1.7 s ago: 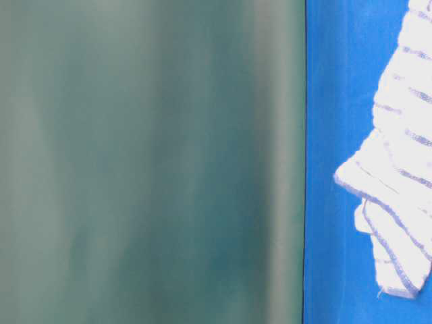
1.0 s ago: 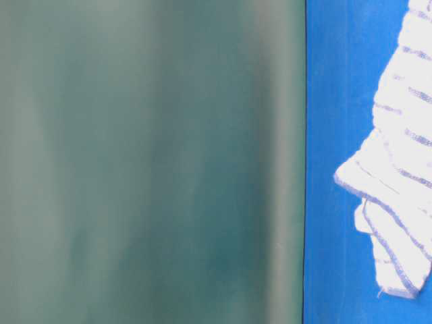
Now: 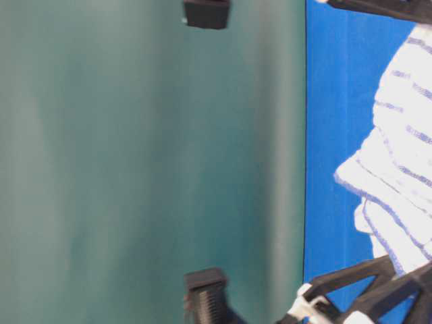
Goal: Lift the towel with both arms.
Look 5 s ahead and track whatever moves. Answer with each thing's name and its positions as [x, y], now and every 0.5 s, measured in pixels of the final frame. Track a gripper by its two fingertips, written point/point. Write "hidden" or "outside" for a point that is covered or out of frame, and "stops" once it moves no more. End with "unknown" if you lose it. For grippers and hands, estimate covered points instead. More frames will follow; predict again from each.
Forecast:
white towel with blue stripes: [404, 158] [392, 168] [379, 179] [276, 178] [183, 174] [90, 170] [134, 155] [367, 154] [393, 151] stops
left gripper: [396, 260]/[431, 265] [373, 262]/[394, 265] [350, 264]/[356, 266] [181, 263]/[187, 266] outside outside outside [176, 263]/[184, 273] [237, 261]/[249, 270] [314, 259]/[332, 267] [391, 257]/[414, 263]
right gripper: [431, 20]/[431, 10] [413, 31]/[416, 24] [395, 43]/[401, 38] [185, 59]/[191, 55] outside outside outside [146, 63]/[155, 55] [218, 65]/[227, 54] [309, 66]/[320, 53] [401, 68]/[412, 52]

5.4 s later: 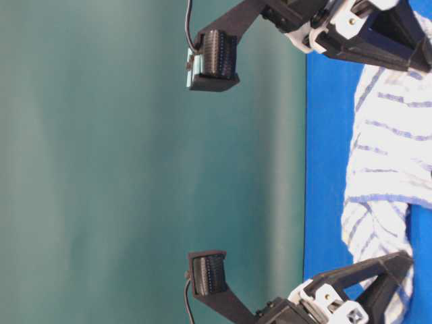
white towel with blue stripes: [392, 153] [381, 161] [264, 175] [179, 187] [94, 199] [119, 189] [398, 138] stops
left gripper: [406, 254]/[412, 259] [367, 256]/[371, 260] [206, 262]/[211, 265] outside outside outside outside [137, 268]/[149, 277] [284, 252]/[315, 268] [380, 227]/[422, 240] [410, 218]/[431, 228]
right gripper: [427, 70]/[431, 65] [359, 78]/[366, 74] [156, 68]/[163, 63] outside outside outside outside [133, 53]/[141, 48] [277, 49]/[296, 43] [381, 45]/[403, 38] [413, 48]/[430, 39]

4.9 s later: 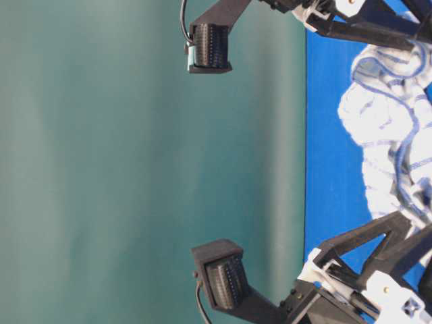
white towel with blue stripes: [398, 140] [398, 138] [248, 166] [98, 193] [7, 207] [2, 209] [146, 191] [378, 187] stops
left gripper: [407, 217]/[431, 228] [423, 225]/[431, 228] [246, 259]/[254, 262] [69, 293]/[77, 296] outside outside outside [46, 298]/[55, 302] [205, 289]/[219, 304] [317, 277]/[351, 288] [381, 268]/[414, 276]
right gripper: [413, 47]/[431, 37] [414, 49]/[421, 44] [248, 57]/[255, 52] [82, 65]/[88, 60] outside outside outside [22, 77]/[32, 70] [195, 90]/[203, 86] [331, 105]/[349, 103] [408, 113]/[430, 113]

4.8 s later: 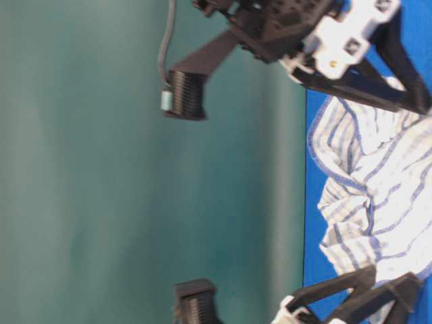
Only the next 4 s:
white towel with blue stripes: [379, 187] [380, 188] [365, 195] [321, 206] [214, 215] [123, 218] [106, 214] [291, 213] [400, 212]
left gripper: [375, 269]/[419, 279] [389, 266]/[408, 273] [354, 272]/[360, 277] [260, 283]/[264, 288] [102, 292]/[107, 297] [10, 297]/[16, 302] outside outside outside
right gripper: [399, 109]/[429, 110] [421, 120]/[431, 118] [382, 118]/[385, 114] [274, 105]/[280, 101] [101, 93]/[105, 90] [0, 86]/[3, 84] outside outside outside

